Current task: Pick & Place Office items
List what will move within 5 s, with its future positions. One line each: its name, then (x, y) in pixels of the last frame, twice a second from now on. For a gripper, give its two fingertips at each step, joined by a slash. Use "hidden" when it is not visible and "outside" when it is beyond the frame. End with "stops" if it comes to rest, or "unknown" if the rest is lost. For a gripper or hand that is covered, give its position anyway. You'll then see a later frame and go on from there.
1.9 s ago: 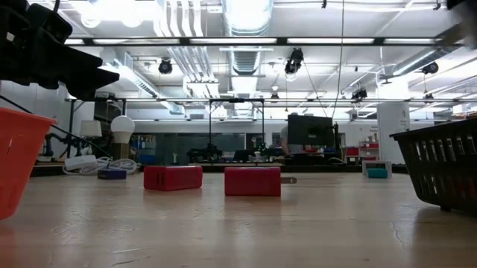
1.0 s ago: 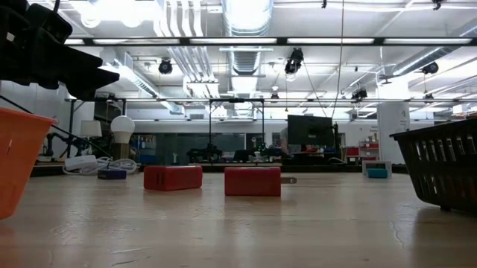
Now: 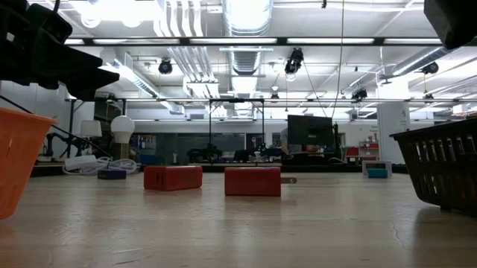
robot's right gripper: outside outside outside (355, 35)/(358, 50) (271, 59)/(283, 69) (251, 98)/(261, 108) (253, 133)/(255, 139) (247, 151)/(249, 155) (250, 160)/(251, 164) stops

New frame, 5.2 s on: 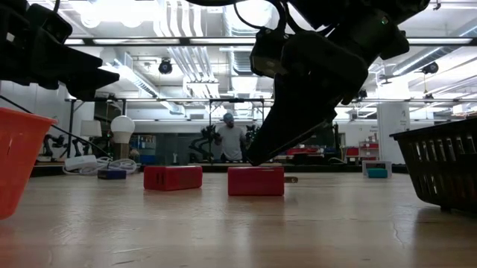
red plug charger: (256, 181) (258, 181) (257, 181) (256, 182) (255, 181) (255, 181) (263, 163) (288, 120) (348, 85) (421, 34) (471, 88)
robot's right gripper: (249, 159)/(252, 165) (246, 157)/(249, 161) (250, 162)/(252, 164) (255, 199)/(258, 195) (255, 199)/(258, 196) (256, 199)/(258, 196) (260, 169)/(261, 171) (277, 110)/(287, 131) (340, 81)/(354, 111) (404, 23)/(422, 64) outside

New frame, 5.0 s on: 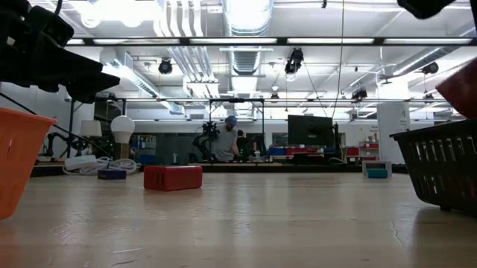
robot's right gripper: outside outside outside outside outside (401, 68)/(434, 85) (325, 75)/(340, 79) (263, 70)/(275, 68) (210, 85)/(215, 82) (199, 92)/(193, 92) (189, 113)/(178, 106)

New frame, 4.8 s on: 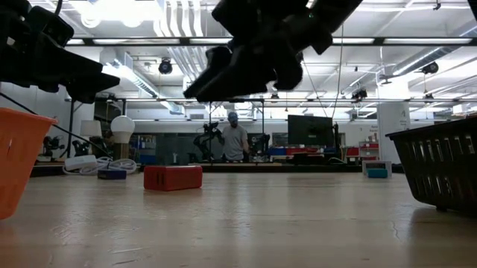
red plug charger: (173, 178) (173, 178) (173, 178) (173, 178) (171, 178) (170, 178) (169, 178) (168, 177) (175, 139) (230, 95) (303, 74)
robot's left gripper: (118, 81)/(101, 70) (118, 84)/(101, 74) (118, 88)/(101, 79) (119, 90)/(101, 82) stops
robot's right gripper: (197, 99)/(186, 95) (178, 140)/(168, 129) (171, 145)/(158, 137) (175, 156)/(162, 147) (178, 177)/(165, 166) (175, 190)/(164, 180) (174, 189)/(165, 181) (172, 188)/(165, 181) (175, 140)/(175, 141) (227, 98)/(234, 105) (294, 83)/(307, 98)

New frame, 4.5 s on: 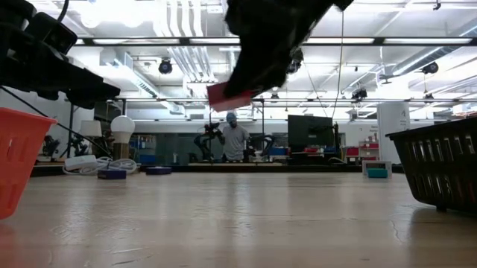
red plug charger: (230, 95) (303, 74) (376, 53) (438, 44) (449, 86) (459, 121) (462, 132) (465, 140) (469, 144) stops
robot's right gripper: (227, 98)/(234, 105) (294, 83)/(307, 98) (355, 45)/(378, 68) (453, 32)/outside outside (457, 114)/outside (467, 119)/outside (461, 132)/outside (458, 131)/outside (449, 87)/outside outside

